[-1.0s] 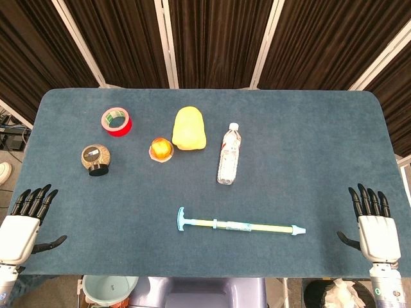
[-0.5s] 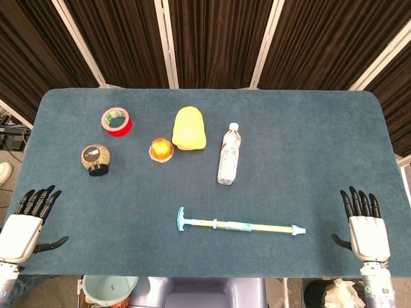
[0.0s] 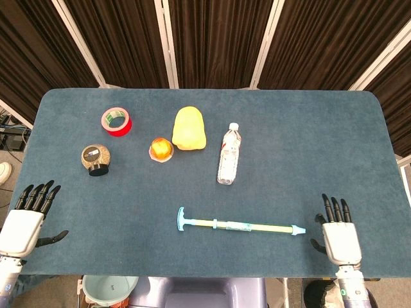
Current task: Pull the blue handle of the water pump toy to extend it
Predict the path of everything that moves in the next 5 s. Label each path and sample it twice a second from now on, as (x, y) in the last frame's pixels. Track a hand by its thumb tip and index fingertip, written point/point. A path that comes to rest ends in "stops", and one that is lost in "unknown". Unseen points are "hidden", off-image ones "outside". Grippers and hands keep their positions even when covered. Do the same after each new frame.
blue and yellow water pump toy: (239, 226) (239, 226) (239, 226) (239, 225) (239, 225) (239, 220) (235, 221) (226, 227) (221, 230) (220, 231) (223, 227)
left robot hand: (69, 232)/(60, 186) (73, 229)/(66, 185) (78, 229)/(73, 185) (79, 231)/(75, 186) (79, 232)/(76, 188) (88, 231)/(89, 190) (134, 216)/(138, 194) (160, 215)/(163, 194) (169, 222)/(173, 200) (173, 223)/(174, 204) (172, 218)/(173, 207)
right robot hand: (311, 239)/(316, 219) (296, 241)/(300, 223) (290, 239)/(293, 222) (284, 236)/(287, 220) (284, 235)/(287, 222) (281, 236)/(286, 223) (278, 236)/(282, 223) (271, 242)/(273, 227) (267, 245)/(269, 229) (266, 245)/(268, 230) (270, 242)/(272, 227)

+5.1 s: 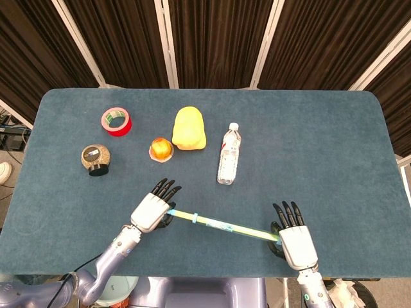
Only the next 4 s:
blue and yellow water pump toy: (223, 227) (225, 226) (225, 223) (223, 220) (222, 219) (223, 219) (223, 219) (223, 220) (222, 214)
left robot hand: (171, 217)/(173, 207) (167, 221)/(168, 213) (156, 223)/(158, 214) (143, 221)/(144, 212) (131, 224)/(132, 215) (125, 230)/(126, 220) (121, 233)/(122, 224) (120, 232)/(125, 220) (122, 226)/(129, 206)
right robot hand: (270, 242)/(273, 227) (280, 236)/(284, 221) (290, 231)/(296, 216) (300, 224)/(307, 210) (311, 218)/(319, 206) (318, 216)/(325, 203) (322, 213)/(329, 200) (323, 212)/(331, 200) (318, 223)/(323, 196)

